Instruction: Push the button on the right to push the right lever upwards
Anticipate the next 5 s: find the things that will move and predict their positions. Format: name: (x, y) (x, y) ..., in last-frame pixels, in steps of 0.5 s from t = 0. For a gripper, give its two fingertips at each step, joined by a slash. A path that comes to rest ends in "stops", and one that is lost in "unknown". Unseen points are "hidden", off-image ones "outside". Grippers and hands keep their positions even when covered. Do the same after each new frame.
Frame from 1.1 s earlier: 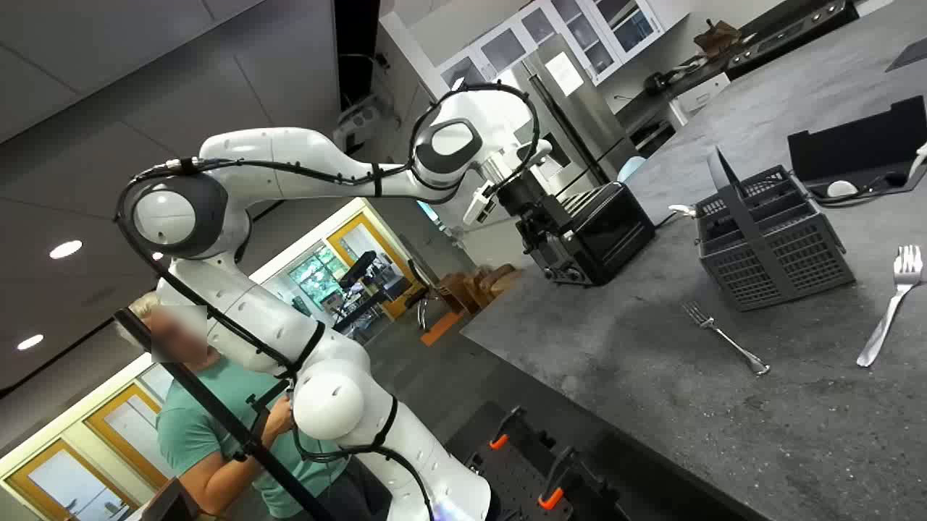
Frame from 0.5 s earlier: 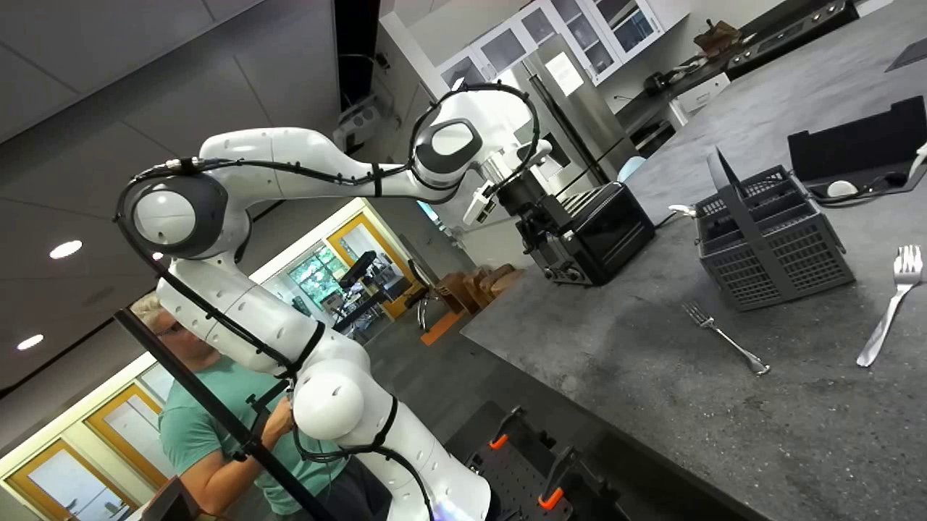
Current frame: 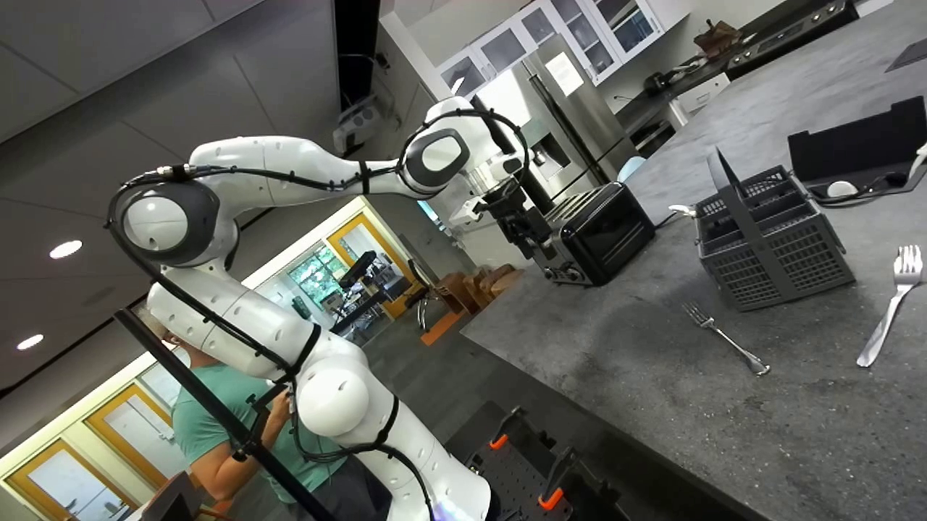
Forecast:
gripper: (554, 255)/(533, 256) (545, 250)/(524, 251) (537, 252)/(516, 254) (537, 252)/(516, 254) (526, 259)/(510, 261) (515, 269)/(510, 269) (518, 273)/(518, 273) (528, 271)/(527, 271) (532, 278)/(532, 278) stops

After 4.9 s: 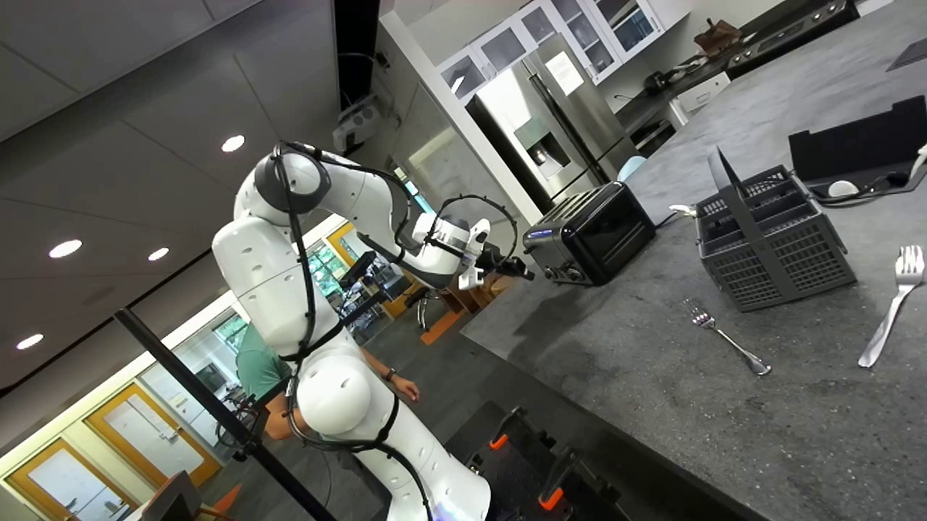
gripper: (532, 277)/(531, 277) (546, 285)/(546, 285) (553, 284)/(552, 284) (559, 284)/(559, 284) (563, 285)/(563, 285) (565, 283)/(565, 283) (566, 281)/(566, 281) (566, 281)/(566, 281) (557, 285)/(557, 285) (531, 282)/(531, 282) (502, 279)/(502, 279)

